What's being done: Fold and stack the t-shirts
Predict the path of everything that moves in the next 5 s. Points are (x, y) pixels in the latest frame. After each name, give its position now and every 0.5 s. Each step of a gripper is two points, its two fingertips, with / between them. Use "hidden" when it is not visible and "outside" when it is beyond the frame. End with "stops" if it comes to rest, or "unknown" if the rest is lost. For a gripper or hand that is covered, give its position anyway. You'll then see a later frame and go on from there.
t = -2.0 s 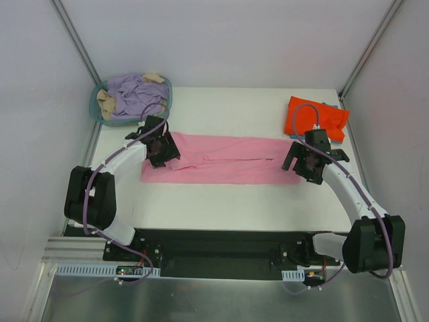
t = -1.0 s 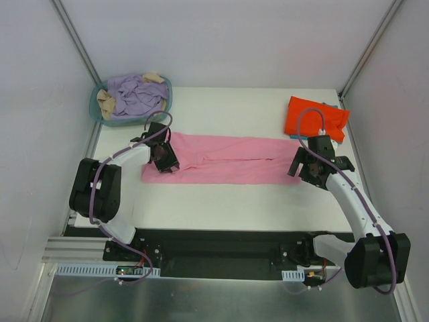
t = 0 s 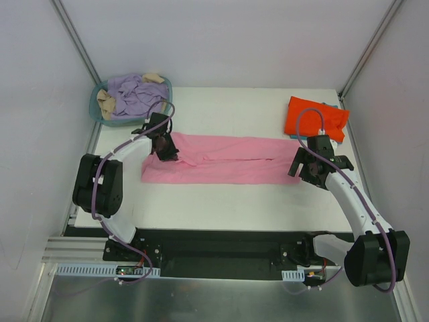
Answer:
pink t-shirt: (221, 160) (221, 160) (221, 160) (221, 160) (221, 158) (219, 154) (219, 155) (221, 157) (234, 170) stops
robot's left gripper: (177, 158)/(178, 158) (187, 146)/(187, 146) (182, 142)/(203, 141) (172, 150)/(194, 148) (171, 154)/(192, 149) (173, 122)/(193, 118) (176, 151)/(196, 144) (174, 160)/(194, 153) (196, 140)/(215, 133) (216, 127)/(232, 118) (213, 122)/(230, 114)
robot's right gripper: (294, 175)/(318, 184) (294, 176)/(317, 185) (294, 176)/(318, 184) (293, 176)/(317, 185) (292, 178)/(316, 186) (292, 177)/(316, 185) (275, 165)/(297, 172) (257, 152)/(276, 157) (245, 203)/(266, 205) (213, 220)/(234, 214) (221, 200)/(244, 194)

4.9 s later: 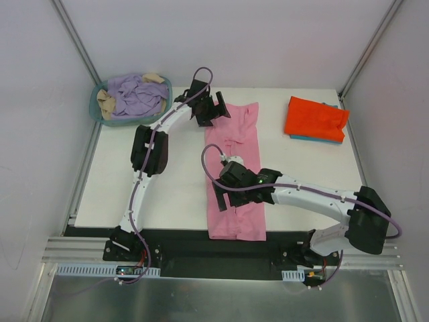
pink t-shirt: (235, 171) (234, 169) (230, 159) (226, 153) (225, 152) (225, 152) (224, 152) (222, 160) (221, 158) (222, 147) (222, 143)
robot's left gripper: (213, 124)/(230, 116) (198, 112)/(218, 106) (172, 169)/(192, 161) (174, 177)/(193, 169) (189, 205)/(205, 198) (199, 210)/(208, 207) (203, 208)/(203, 208) (200, 216)/(201, 216) (201, 211)/(202, 211) (200, 172)/(201, 172) (200, 149)/(201, 148)
robot's right gripper: (220, 206)/(242, 199) (228, 181)/(250, 178) (217, 171)/(238, 170) (209, 153)/(230, 154) (245, 173)/(267, 176) (246, 206)/(267, 209) (242, 212)/(260, 215) (245, 221)/(246, 221) (244, 214)/(245, 214) (246, 173)/(246, 173) (246, 150)/(246, 150)

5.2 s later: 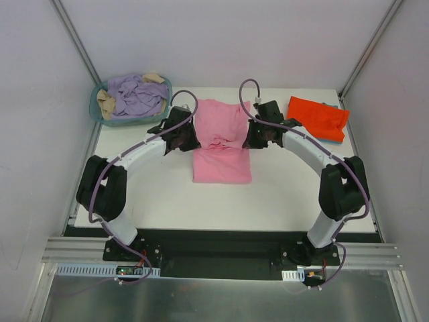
pink t-shirt: (222, 142) (222, 142) (222, 142) (222, 142) (222, 142) (222, 144) (224, 171) (221, 166) (221, 161) (221, 156) (218, 154)
robot's left gripper: (200, 146)/(200, 145) (194, 147)/(214, 142) (187, 164)/(207, 158) (189, 179)/(201, 173) (198, 175)/(199, 175) (198, 176)/(199, 176) (197, 203)/(197, 203) (190, 184)/(191, 184) (188, 147)/(189, 147) (194, 134)/(194, 134) (181, 136)/(200, 129)
robot's right gripper: (244, 146)/(244, 147) (236, 144)/(253, 148) (242, 163)/(262, 167) (247, 174)/(266, 181) (247, 178)/(258, 182) (245, 179)/(245, 179) (253, 211)/(253, 211) (257, 186)/(257, 186) (257, 147)/(257, 147) (253, 136)/(253, 136) (241, 130)/(259, 134)

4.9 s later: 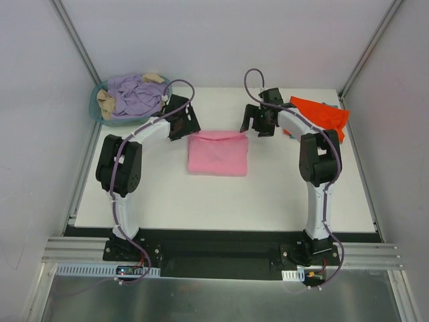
pink t-shirt: (218, 154) (218, 154) (218, 154) (218, 161) (219, 180) (219, 180) (219, 180) (210, 179) (217, 168) (267, 129) (288, 110)
robot's left gripper: (182, 136)/(198, 130) (188, 136)/(207, 128) (199, 131)/(217, 124) (197, 152)/(215, 144) (177, 149)/(198, 143) (161, 191)/(181, 183) (163, 198)/(183, 189) (161, 200)/(181, 191) (158, 199)/(179, 190) (156, 198)/(177, 189) (154, 196)/(176, 187)
robot's right gripper: (241, 131)/(258, 135) (232, 134)/(250, 137) (221, 129)/(237, 133) (224, 150)/(240, 152) (252, 138)/(276, 138) (255, 174)/(279, 174) (240, 182)/(257, 182) (232, 181)/(237, 181) (239, 159)/(240, 159) (285, 119)/(285, 119) (300, 95)/(301, 95)

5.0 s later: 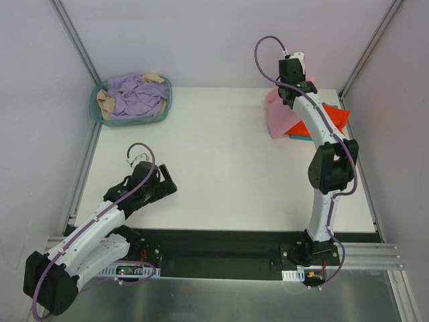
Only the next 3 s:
pink t-shirt: (290, 109) (303, 98) (313, 108) (317, 116) (318, 115) stops
robot's left gripper: (154, 195)/(175, 186) (154, 192)/(175, 183) (154, 191)/(176, 182) (155, 187)/(177, 178) (154, 186)/(176, 177) (154, 185)/(176, 177) (155, 178)/(177, 169)
robot's right gripper: (301, 93)/(301, 93) (314, 80)/(314, 80) (335, 100)/(335, 100) (342, 122)/(342, 122) (340, 117)/(340, 117) (328, 114)/(350, 118) (325, 95)/(350, 100)

